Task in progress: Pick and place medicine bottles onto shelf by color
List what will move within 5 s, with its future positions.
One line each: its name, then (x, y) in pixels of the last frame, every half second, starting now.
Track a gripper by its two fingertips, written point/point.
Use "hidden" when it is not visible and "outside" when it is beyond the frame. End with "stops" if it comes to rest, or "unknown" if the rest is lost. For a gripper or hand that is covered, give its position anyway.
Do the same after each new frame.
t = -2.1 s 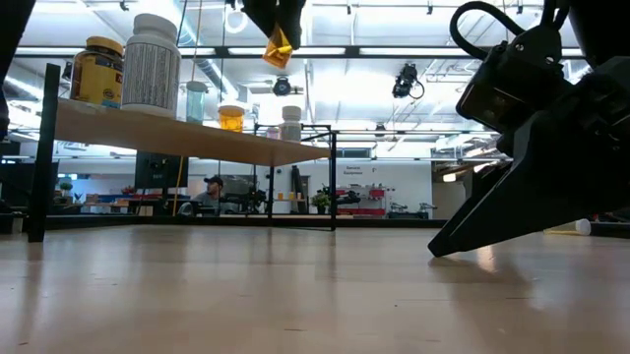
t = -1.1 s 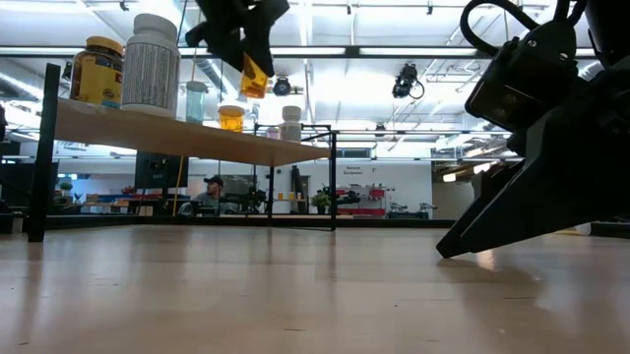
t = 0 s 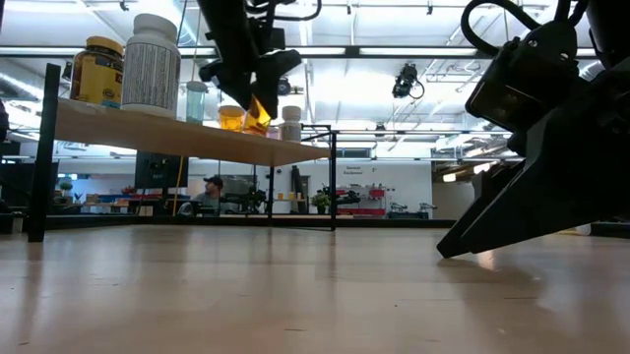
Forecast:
amber pill bottle: (258, 116) (252, 116) (248, 116) stops
robot's left gripper: (257, 125)/(273, 127) (248, 129)/(266, 131) (245, 130)/(264, 132) (240, 131)/(261, 134) (237, 128)/(262, 133) (233, 114)/(258, 116) (234, 101)/(259, 100) (269, 24)/(286, 4) outside outside outside
robot's right gripper: (467, 248)/(443, 254) (468, 249)/(444, 255) (468, 249)/(444, 255) (468, 249)/(444, 255) (468, 249)/(444, 255) (468, 248)/(444, 255) (467, 248)/(444, 255) (465, 248)/(441, 254) (444, 202)/(424, 213) outside outside

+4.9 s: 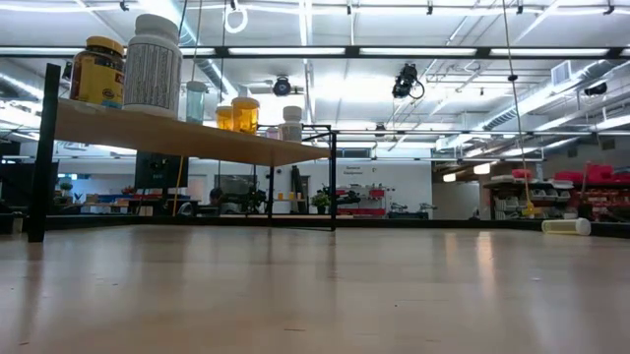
amber pill bottle: hidden hidden hidden hidden hidden hidden (429, 111) (359, 103) (297, 100) (285, 101) (275, 100)
robot's right gripper: outside outside outside outside outside outside (439, 95)/(437, 110) (354, 73)/(358, 83) (294, 87)/(301, 92) (285, 93)/(291, 97) (273, 94)/(280, 97)

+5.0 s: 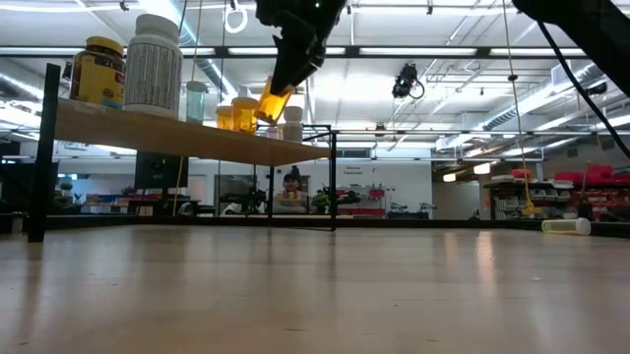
amber pill bottle: (275, 100) (285, 118) (285, 118) (300, 205) (289, 219) stops
robot's right gripper: (273, 94)/(280, 97) (273, 115)/(278, 118) (262, 108)/(267, 110) (255, 104)/(260, 104) (282, 116)/(286, 119) (312, 189)/(315, 189) (317, 200)/(325, 198) (331, 170)/(341, 175) (294, 191)/(306, 194) (285, 221)/(302, 221) (278, 203)/(297, 206)

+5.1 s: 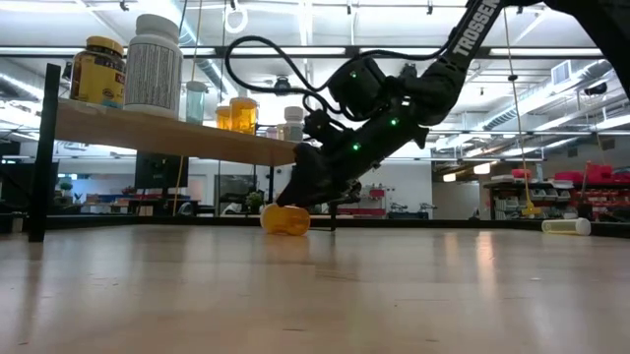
amber pill bottle: (285, 219) (286, 219) (283, 219) (283, 202) (287, 173) (291, 144) (314, 67) (337, 18) stops
robot's left gripper: outside outside outside outside outside outside outside outside outside/(311, 13) (320, 2)/(314, 38) (325, 6)/(317, 41)
robot's right gripper: (279, 203)/(297, 206) (281, 208)/(298, 210) (272, 235)/(291, 234) (269, 236)/(286, 231) (272, 237)/(281, 232) (286, 189)/(292, 188) (310, 50)/(310, 66) (333, 18)/(329, 39) (330, 22)/(328, 42) (330, 20)/(327, 41) (333, 12)/(327, 34)

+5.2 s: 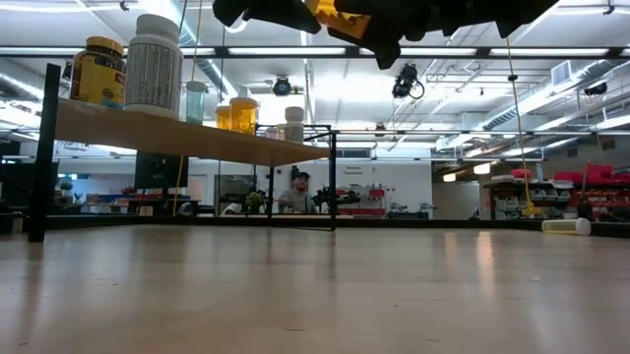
amber pill bottle: (339, 15) (339, 16) (341, 18) (342, 17) (342, 17) (332, 20) (309, 28) (291, 35) (275, 45) (263, 59) (256, 74)
robot's left gripper: (325, 9)/(318, 44) (328, 11)/(320, 44) (332, 18)/(324, 44) (332, 19)/(325, 43) (332, 20)/(325, 42) (327, 23)/(319, 46) (305, 23)/(291, 51) (297, 30)/(279, 52) (276, 42)/(259, 56) (264, 55)/(249, 68) (261, 70)/(243, 79)
robot's right gripper: (334, 9)/(328, 32) (335, 13)/(329, 37) (338, 13)/(330, 37) (338, 14)/(330, 38) (338, 14)/(330, 39) (351, 24)/(339, 51) (401, 42)/(381, 71) (409, 55)/(389, 82) (417, 83)/(398, 104) (416, 118)/(401, 133) (414, 111)/(403, 132)

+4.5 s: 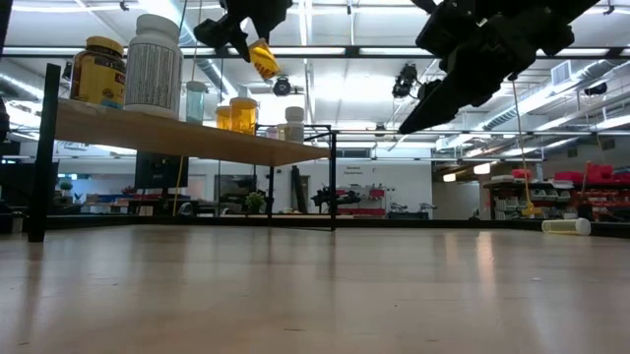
amber pill bottle: (263, 59) (256, 74) (255, 87) (254, 99) (252, 107) (253, 119) stops
robot's left gripper: (264, 55)/(249, 68) (261, 70)/(243, 79) (260, 81)/(240, 86) (264, 99)/(243, 104) (260, 108)/(240, 113) (264, 125)/(243, 128) (262, 128)/(240, 131) (262, 132)/(241, 134) stops
robot's right gripper: (416, 118)/(401, 133) (414, 111)/(403, 132) (412, 109)/(406, 130) (409, 97)/(405, 121) (407, 100)/(403, 120) (407, 101)/(402, 120) (408, 102)/(403, 121) (409, 105)/(403, 123) (412, 122)/(406, 137) stops

